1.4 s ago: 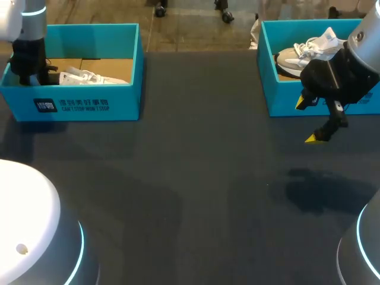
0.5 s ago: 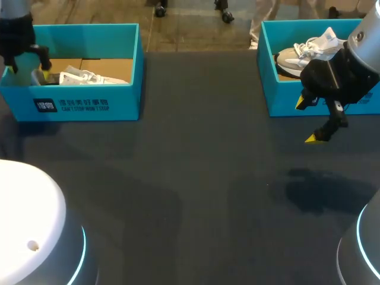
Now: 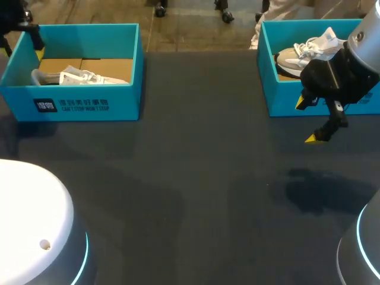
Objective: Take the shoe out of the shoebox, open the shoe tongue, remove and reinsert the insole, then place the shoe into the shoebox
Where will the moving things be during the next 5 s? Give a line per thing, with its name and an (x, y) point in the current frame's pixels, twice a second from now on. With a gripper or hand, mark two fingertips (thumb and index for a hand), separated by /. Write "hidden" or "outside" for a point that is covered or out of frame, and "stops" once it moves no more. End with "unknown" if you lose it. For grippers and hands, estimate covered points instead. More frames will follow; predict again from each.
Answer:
robot's left gripper: (39, 58)/(11, 56) (41, 47)/(12, 47) (46, 49)/(15, 49) stops
robot's right gripper: (309, 142)/(300, 112) (319, 136)/(312, 107) (331, 106)/(328, 80) (337, 72)/(349, 51) (339, 58)/(363, 44) (342, 58)/(367, 45) (349, 50)/(378, 48) (351, 36)/(378, 35) (353, 31)/(379, 31) (352, 33)/(379, 34) (351, 37)/(373, 37)

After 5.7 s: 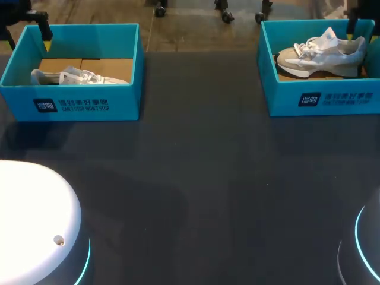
white and beige sneaker: (321, 56) (321, 56) (321, 56) (321, 56) (322, 52) (324, 42) (328, 30) (334, 18) (335, 11) (337, 9) (333, 14)
robot's right gripper: (351, 41)/(368, 42) (355, 44)/(368, 44) (356, 49)/(369, 48) (354, 53)/(366, 53) (359, 55)/(363, 55) (362, 49)/(365, 49) (372, 34)/(375, 33) outside outside outside outside

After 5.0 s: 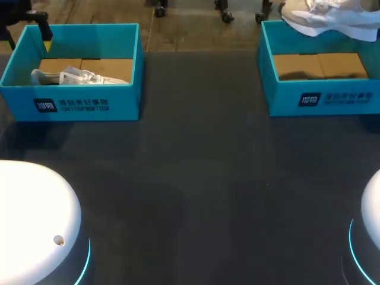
white and beige sneaker: (333, 14) (323, 20) (303, 34) (281, 59) (261, 82) (237, 100) (228, 108) (223, 114) (218, 126) (211, 146) (205, 162)
robot's right gripper: outside (378, 19)/outside (360, 33)/(365, 32) (342, 62)/(347, 61) (326, 84)/(331, 83) (303, 104)/(308, 103) (290, 111)/(295, 110) (290, 111)/(295, 110) (283, 130)/(287, 130) (269, 148)/(274, 148) (262, 163)/(266, 163)

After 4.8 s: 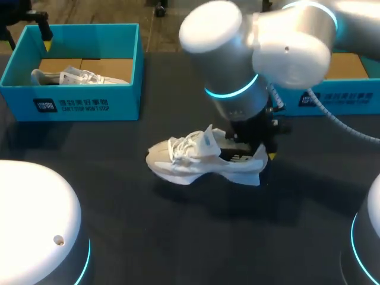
white and beige sneaker: (207, 159) (202, 168) (198, 177) stops
robot's right gripper: (267, 157)/(271, 157) (255, 167)/(259, 166) (250, 175)/(254, 174) (249, 181)/(259, 180) (233, 178)/(265, 174) (234, 163)/(269, 157) (239, 162)/(271, 141) (251, 164)/(275, 138) (250, 164)/(269, 135) (255, 168)/(267, 140) (258, 169)/(268, 141)

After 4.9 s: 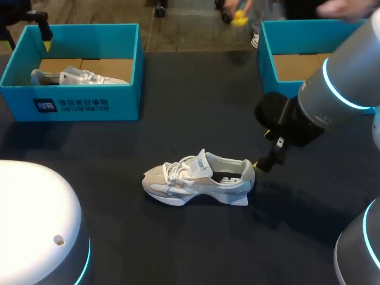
yellow rubber duck: (239, 18) (201, 105) (197, 134) (199, 144) stops
pink rubber duck: hidden (226, 118) (227, 133) (227, 144) stops
teal rubber duck: hidden hidden hidden (176, 123) (167, 144) (178, 148) (171, 147) stops
hand on the left: (245, 14)/(233, 18) (204, 98)/(195, 105) (195, 118)/(188, 126) (185, 122)/(176, 132) (179, 145)/(161, 153) (185, 150)/(171, 153) (178, 119)/(166, 128) (186, 61)/(180, 66) (164, 36)/(160, 44) (132, 27)/(127, 33) (111, 25)/(105, 31)
hand on the right: (318, 10)/(325, 16) (241, 96)/(245, 106) (226, 108)/(237, 120) (218, 74)/(226, 88) (221, 70)/(224, 83) (223, 68)/(224, 80) (225, 59)/(226, 69) (226, 52)/(226, 58) (203, 27)/(206, 32) (189, 22)/(192, 27) outside
robot's right gripper: (257, 168)/(268, 140) (265, 175)/(265, 144) (265, 179)/(262, 148) (266, 183)/(264, 152) (263, 193)/(262, 163) (252, 194)/(252, 165) (240, 198)/(240, 170) (233, 197)/(233, 169) (229, 198)/(229, 173) (229, 197)/(228, 173) (231, 199)/(230, 175)

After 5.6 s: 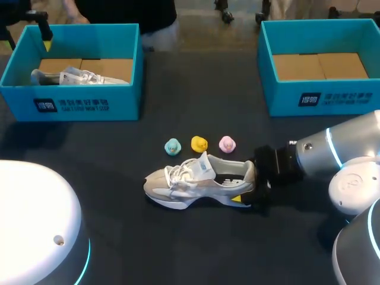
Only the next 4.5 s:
hand on the left: (89, 24)/(83, 30) (94, 22)/(87, 27) (98, 19)/(92, 24) (99, 19)/(92, 23) (97, 18)/(90, 22) (102, 16)/(94, 22) (117, 16)/(109, 22) (132, 16)/(124, 23) (141, 15)/(133, 23) outside
hand on the right: outside (189, 101)/(202, 106) (192, 133)/(208, 140) (193, 141)/(209, 150) (191, 140)/(211, 148) (191, 140)/(212, 147) outside outside outside outside
robot's left gripper: (46, 49)/(15, 49) (49, 47)/(17, 48) (47, 37)/(16, 50) (64, 55)/(40, 74) (68, 65)/(59, 89) (66, 64)/(65, 86) (63, 65)/(66, 88) (74, 85)/(89, 106) (101, 102)/(121, 122) (121, 121)/(149, 137)

